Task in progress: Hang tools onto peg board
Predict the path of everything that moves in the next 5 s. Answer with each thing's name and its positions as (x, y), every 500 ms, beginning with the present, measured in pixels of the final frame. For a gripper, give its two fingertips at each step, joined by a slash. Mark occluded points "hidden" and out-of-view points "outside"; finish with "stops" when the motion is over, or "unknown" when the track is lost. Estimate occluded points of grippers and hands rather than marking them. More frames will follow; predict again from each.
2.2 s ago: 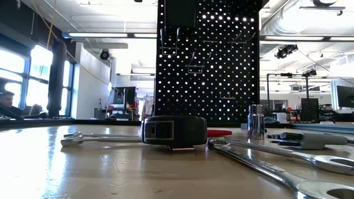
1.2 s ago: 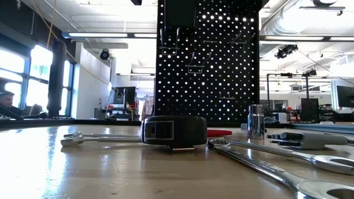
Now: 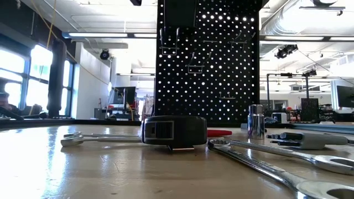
chrome socket: (256, 122) (256, 122) (256, 122) (256, 122) (256, 122) (256, 122) (258, 114) (258, 93) (258, 72) (263, 38) (267, 4)
robot's left gripper: outside outside (177, 16)/outside (204, 67)/(207, 59) (235, 91)/(249, 88) (256, 115)/(273, 111) (264, 119)/(272, 118) (260, 122)/(267, 122) (264, 58)/(272, 54) outside outside
robot's right gripper: outside outside outside outside outside/(350, 56) outside outside outside (329, 25)/(316, 40) (278, 4)/(271, 19) (249, 2)/(245, 14)

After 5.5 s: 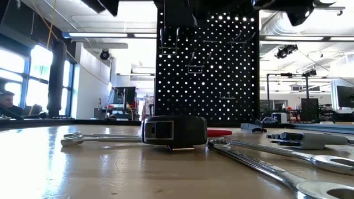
robot's left gripper: outside outside (192, 1)/outside (188, 7)/outside (188, 9)/outside (187, 11)/outside (187, 11)/outside (178, 29)/(171, 23) (173, 41)/(168, 41) (182, 31)/(175, 26) (200, 27)/(191, 18)
robot's right gripper: outside/(248, 1) outside outside outside outside outside outside outside outside outside outside

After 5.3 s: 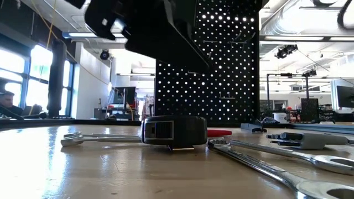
robot's left gripper: (212, 66)/(205, 66) (228, 59)/(225, 55) (238, 68)/(239, 67) (247, 55)/(246, 51) (267, 76)/(265, 77) (284, 65)/(285, 65) (276, 84)/(273, 88) (269, 97)/(263, 103) (270, 95)/(264, 102) (264, 100)/(262, 108) (262, 117)/(259, 124)
robot's right gripper: outside outside outside outside outside outside (353, 116)/(353, 116) outside outside outside/(337, 125) (312, 129)/(297, 120)

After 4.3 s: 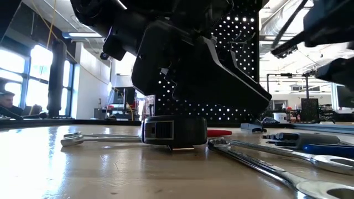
hex key set in gray holder: (303, 140) (303, 140) (303, 140) (294, 137) (282, 131) (274, 126) (268, 119) (264, 98) (262, 87) (259, 70) (226, 36)
black tape measure: (174, 132) (173, 131) (170, 131) (168, 132) (167, 131) (170, 131) (175, 132) stops
robot's left gripper: (268, 96)/(264, 104) (262, 105)/(260, 112) (266, 112)/(266, 118) (265, 112)/(265, 116) (260, 118)/(259, 124) (255, 116)/(259, 124) (250, 116)/(254, 121) (251, 91)/(255, 97) (248, 78)/(250, 80) (250, 69)/(251, 71) (223, 34)/(224, 35)
robot's right gripper: outside (321, 128)/(308, 122) (320, 135)/(298, 126) (306, 146)/(285, 135) (284, 149)/(279, 145) (265, 131)/(262, 128) (257, 117)/(255, 115) (250, 94)/(249, 93) (249, 84)/(248, 83) (255, 76)/(253, 75) (274, 33)/(270, 36)

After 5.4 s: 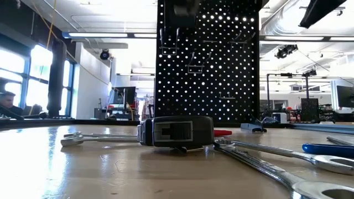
robot's left gripper: outside outside outside outside outside outside outside outside outside outside (141, 25)/(123, 16)
robot's right gripper: (307, 23)/(302, 26) (297, 15)/(294, 18) (290, 10)/(288, 14) (289, 8)/(286, 12) (286, 11)/(284, 15) (286, 10)/(284, 15) (286, 10)/(283, 14) (288, 8)/(286, 13) (305, 7)/(299, 11) outside outside

